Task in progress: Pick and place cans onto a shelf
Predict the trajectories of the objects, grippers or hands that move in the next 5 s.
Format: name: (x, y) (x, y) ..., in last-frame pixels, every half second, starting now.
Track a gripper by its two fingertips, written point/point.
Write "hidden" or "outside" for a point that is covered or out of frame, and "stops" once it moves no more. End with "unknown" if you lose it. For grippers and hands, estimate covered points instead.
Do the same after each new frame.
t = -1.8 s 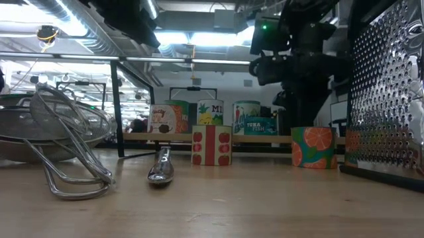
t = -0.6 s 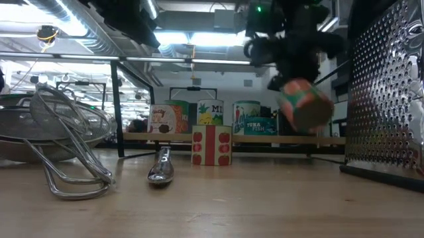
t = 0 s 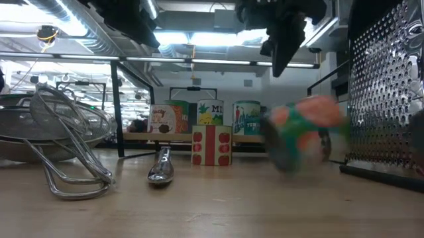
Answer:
teal oranges can: (303, 134) (199, 133) (45, 134) hidden hidden hidden hidden hidden hidden (39, 128) (49, 94)
robot's left gripper: (157, 46)/(157, 45) (157, 45)/(156, 44) (137, 40)/(137, 39) outside outside outside outside outside outside outside outside
robot's right gripper: (277, 75)/(277, 75) (275, 57)/(275, 57) (258, 18)/(256, 21) (261, 13)/(256, 21) (253, 6)/(249, 14) stops

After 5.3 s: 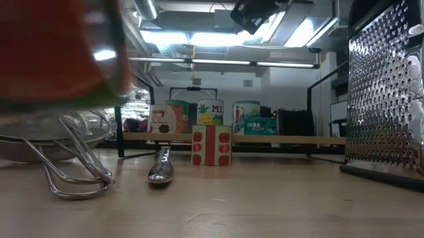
teal oranges can: (58, 52) (178, 52) (254, 56) (240, 83) (227, 109) (213, 121) (204, 120) (206, 134) (209, 143) (206, 143) (201, 143)
robot's left gripper: outside (77, 10)/(77, 10) (211, 41)/(211, 41) (228, 58)/(228, 58) (209, 95)/(209, 95) (189, 111)/(189, 111) (182, 97)/(182, 96) (188, 105)/(190, 101) (187, 110)/(192, 100) (175, 117)/(179, 108) (167, 121)/(171, 113)
robot's right gripper: (251, 5)/(246, 12) (248, 3)/(244, 11) outside/(294, 5) (292, 4)/(283, 11) (259, 28)/(252, 33) (245, 69)/(238, 72) (231, 99)/(225, 101) (235, 107)/(228, 109) (239, 114)/(233, 116) (233, 118)/(228, 119) (216, 105)/(212, 106)

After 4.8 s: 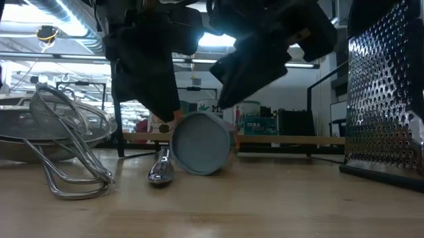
teal oranges can: (203, 143) (198, 143) (199, 141) (197, 138) (196, 137) (197, 138) (199, 141) (202, 145) stops
robot's left gripper: (170, 120)/(174, 111) (169, 121)/(172, 114) (170, 123)/(174, 117) (169, 121)/(173, 114) (173, 120)/(176, 114) (173, 120)/(176, 114) (192, 107)/(196, 99) (203, 105)/(208, 97) (209, 100)/(215, 93) (185, 78)/(187, 71) (125, 20)/(122, 13)
robot's right gripper: (225, 104)/(220, 106) (211, 115)/(208, 115) (217, 124)/(214, 124) (242, 138)/(239, 138) (238, 130)/(234, 130) (226, 120)/(222, 121) (227, 122)/(223, 123) (230, 125)/(226, 125) (238, 123)/(233, 124) (232, 84)/(228, 87) (198, 8)/(193, 27)

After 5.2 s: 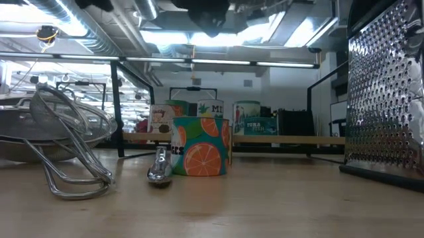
teal oranges can: (200, 146) (200, 146) (200, 146) (198, 147) (201, 146) (231, 70) (273, 30) (283, 62) (285, 101) (290, 122) (287, 123)
shiny metal utensil: (160, 167) (160, 167) (160, 167) (158, 167) (150, 168) stops
robot's left gripper: (113, 9)/(109, 2) outside outside outside outside outside outside outside outside outside outside
robot's right gripper: outside/(175, 1) (169, 44)/(170, 61) (184, 108)/(187, 118) (184, 126)/(186, 132) (192, 129)/(192, 129) (233, 43)/(233, 43) (285, 1)/(285, 2) (293, 43)/(293, 43) (290, 93)/(290, 93) (297, 109)/(296, 109) (299, 110)/(295, 110)

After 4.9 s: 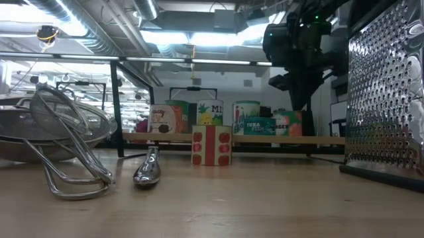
robot's right gripper: (299, 110)/(296, 110) (296, 109)/(293, 110) (276, 87)/(275, 89) (275, 86)/(275, 88) (274, 82)/(275, 85) (273, 101)/(275, 103) (273, 112)/(276, 113) (276, 112)/(277, 113) (287, 113)/(287, 113) stops

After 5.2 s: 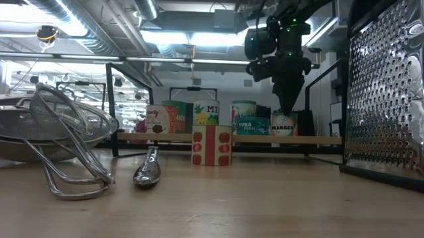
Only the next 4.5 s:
red and cream tomato can: (211, 145) (211, 145) (211, 145) (211, 145) (211, 145) (211, 145) (211, 145) (205, 143) (197, 99) (186, 34)
robot's left gripper: outside outside outside (181, 36)/(183, 33) (205, 92)/(205, 92) (212, 116)/(211, 117) (213, 127)/(213, 129) (205, 132)/(205, 132) (204, 101)/(204, 101) outside
robot's right gripper: (287, 114)/(286, 117) (289, 96)/(287, 100) (271, 52)/(265, 59) (258, 47)/(248, 56) (262, 48)/(252, 57) (263, 48)/(252, 57) (266, 50)/(255, 59) (269, 51)/(258, 61) (272, 53)/(261, 62) outside

